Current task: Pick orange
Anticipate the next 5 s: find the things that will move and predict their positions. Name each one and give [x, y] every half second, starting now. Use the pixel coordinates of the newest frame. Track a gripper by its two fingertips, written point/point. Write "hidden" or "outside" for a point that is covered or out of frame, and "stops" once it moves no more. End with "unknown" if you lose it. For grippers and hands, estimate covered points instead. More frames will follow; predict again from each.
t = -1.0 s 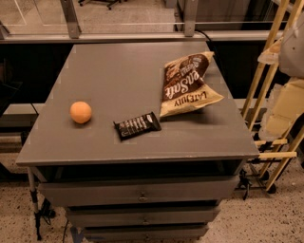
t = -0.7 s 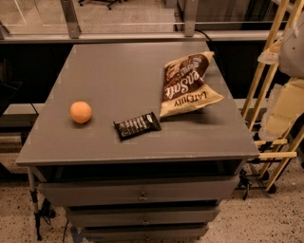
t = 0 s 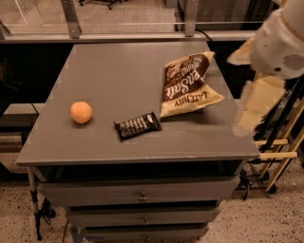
robot gripper: [229, 60]/[240, 132] [187, 65]/[200, 131] [164, 68]/[178, 133] [142, 77]/[151, 138] [120, 85]/[124, 142] [105, 82]/[108, 138] [90, 79]/[91, 134] [82, 86]/[83, 135] [81, 91]/[82, 133] [78, 103]/[78, 125] [75, 98]/[76, 118]

